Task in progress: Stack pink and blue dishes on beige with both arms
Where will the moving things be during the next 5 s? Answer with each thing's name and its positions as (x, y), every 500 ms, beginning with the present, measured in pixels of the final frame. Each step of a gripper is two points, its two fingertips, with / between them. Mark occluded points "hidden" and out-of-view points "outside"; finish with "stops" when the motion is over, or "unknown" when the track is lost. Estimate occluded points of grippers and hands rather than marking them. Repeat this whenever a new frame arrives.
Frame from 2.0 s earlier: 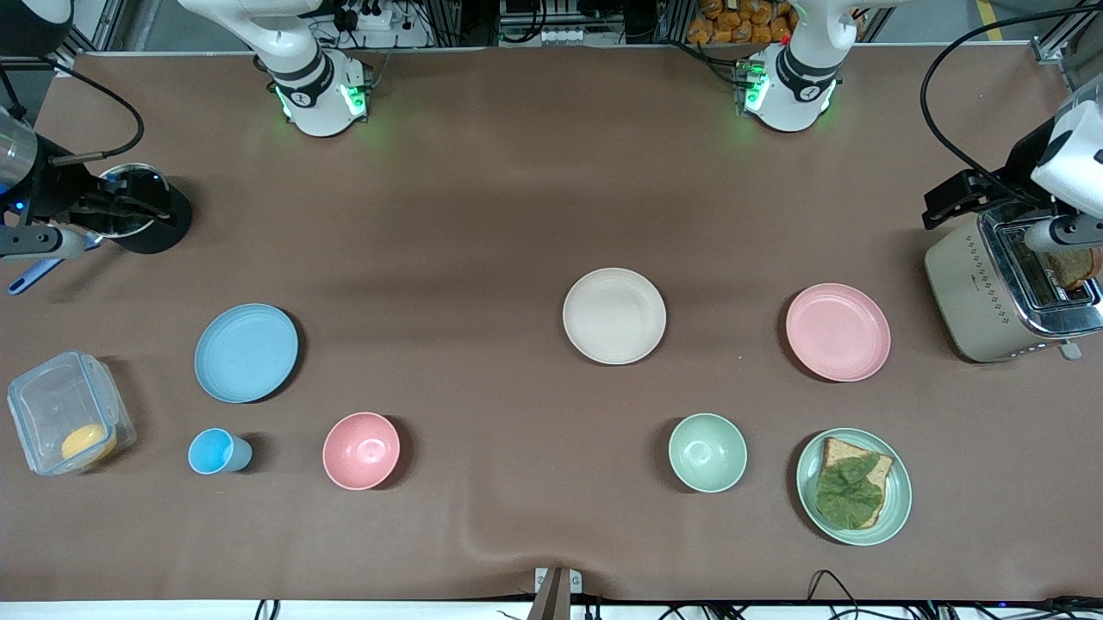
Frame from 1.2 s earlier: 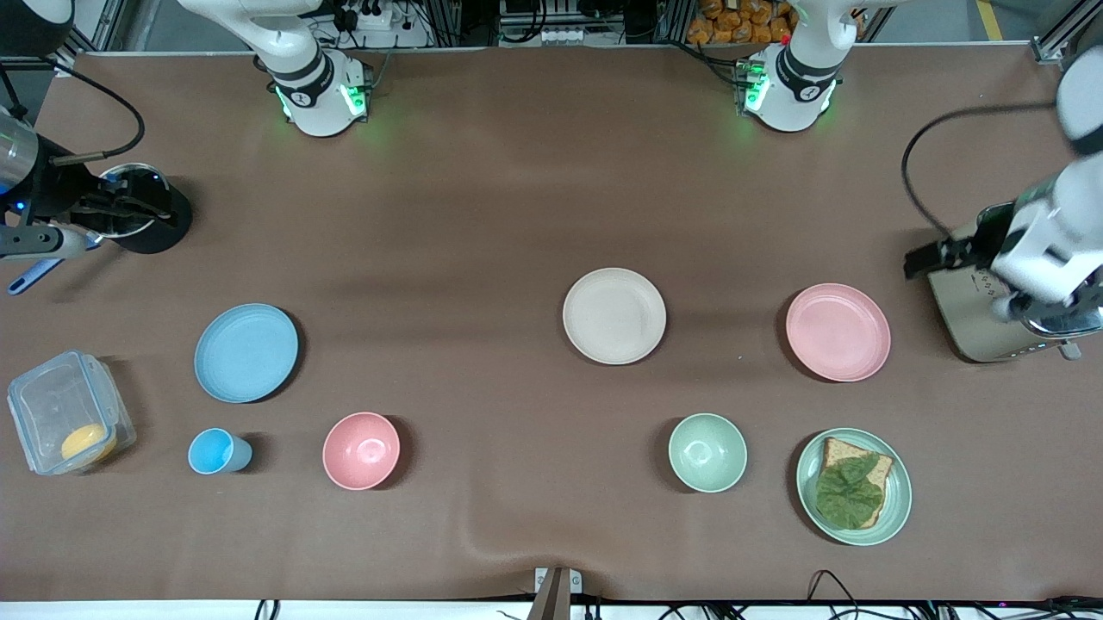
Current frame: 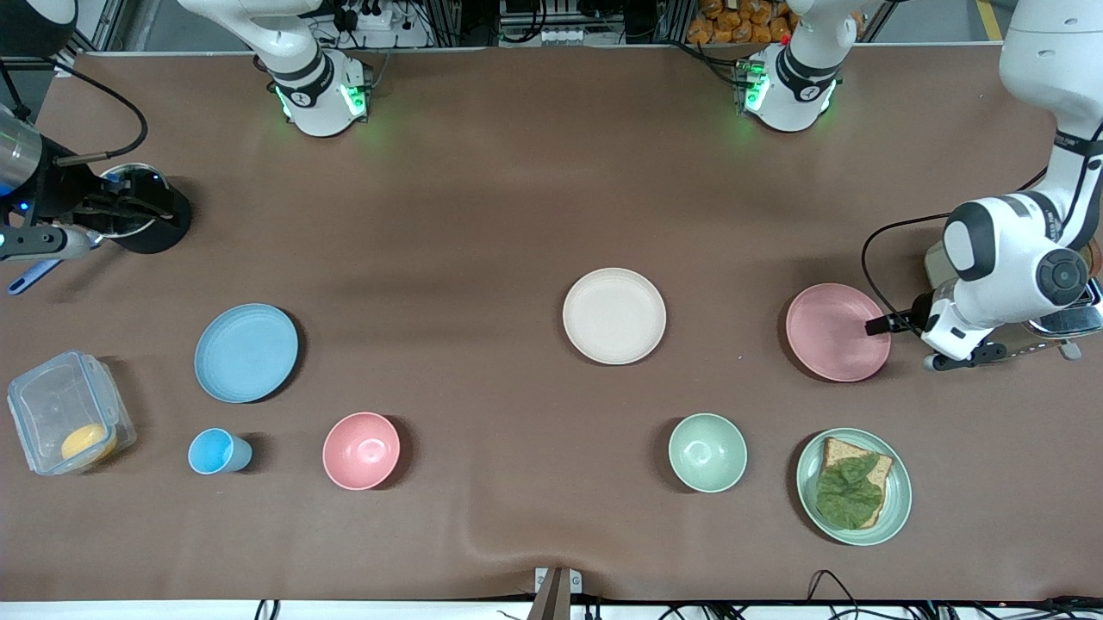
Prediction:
pink plate: (838, 332) (838, 332) (838, 332) (839, 339) (841, 351) (767, 350) (697, 346) (668, 336) (642, 325) (626, 313) (628, 304)
robot's left gripper: (870, 331)/(912, 323) (862, 334)/(900, 326) (862, 336)/(898, 329) (873, 336)/(882, 334) (895, 345)/(898, 344) (823, 347)/(826, 348) (751, 344)/(754, 344) (684, 339)/(686, 339) (664, 328)/(667, 327) (678, 301)/(681, 301) (678, 297)/(680, 297)
robot's right gripper: (108, 226)/(176, 221) (112, 228)/(181, 223) (143, 282)/(205, 278) (162, 336)/(211, 340) (168, 339)/(218, 342) (168, 339)/(218, 342) (172, 346)/(221, 349) (176, 356)/(221, 357) (183, 354)/(225, 355) (185, 351)/(226, 351) (199, 348)/(222, 348)

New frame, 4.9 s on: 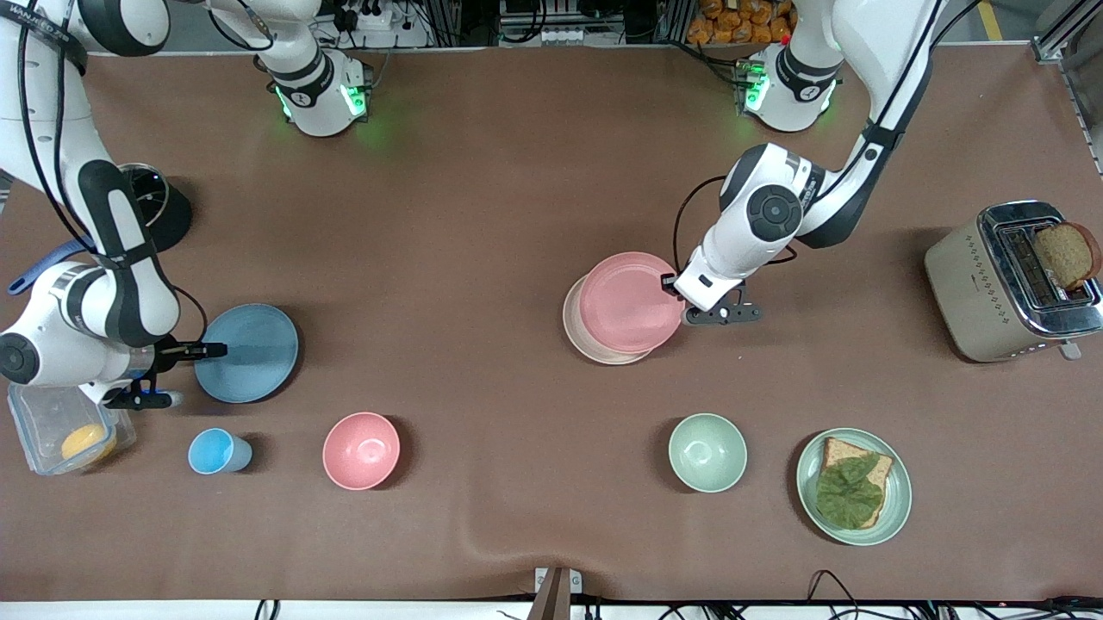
blue plate: (246, 353) (252, 353) (257, 349) (259, 341) (271, 334) (302, 332) (378, 334) (491, 339) (566, 324) (608, 302) (613, 301)
robot's left gripper: (679, 296)/(681, 296) (667, 300)/(670, 300) (666, 299)/(668, 299) (663, 301)/(665, 301) (657, 305)/(666, 304) (701, 329)/(745, 320) (866, 279)/(926, 266) (934, 231)/(998, 218) (966, 215)/(1032, 205) (956, 207)/(1024, 199) (956, 207)/(1024, 199)
robot's right gripper: (194, 349)/(223, 349) (208, 348)/(214, 347) (210, 349)/(212, 349) (199, 342)/(200, 341) (220, 331)/(221, 330) (248, 329)/(248, 329) (320, 323)/(321, 323) (443, 320)/(444, 321) (520, 299)/(521, 300) (562, 275)/(563, 276) (569, 274)/(570, 275)

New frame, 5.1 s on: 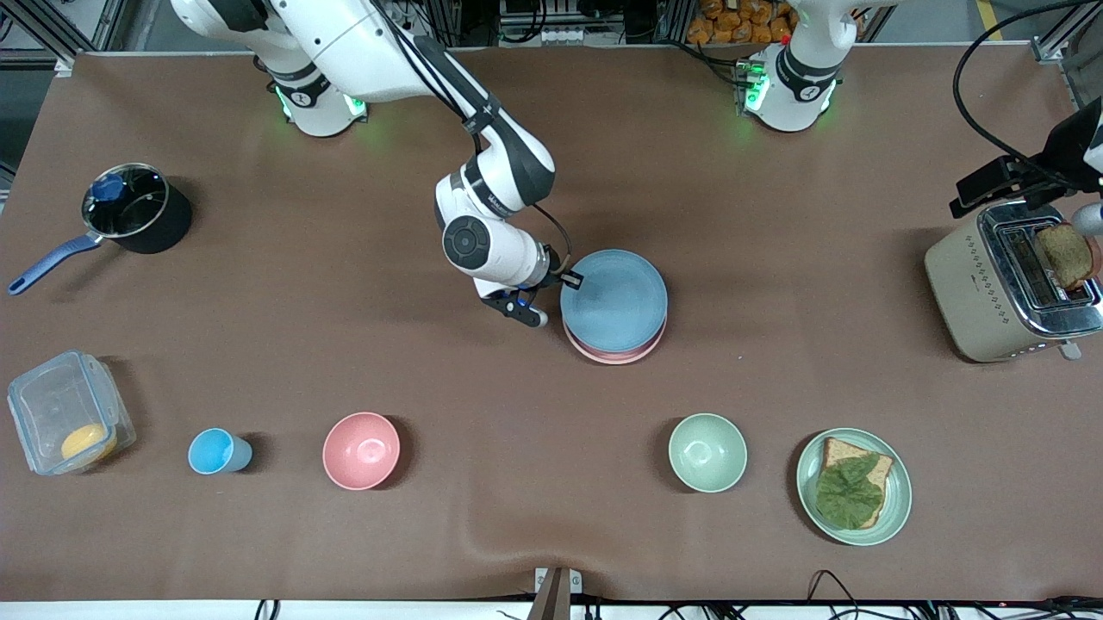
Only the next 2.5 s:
robot's right gripper: (569, 275)/(570, 275) (563, 276)/(576, 281) (488, 289)/(530, 304) (341, 320)/(388, 327) (221, 322)/(270, 318) (195, 313)/(251, 306)

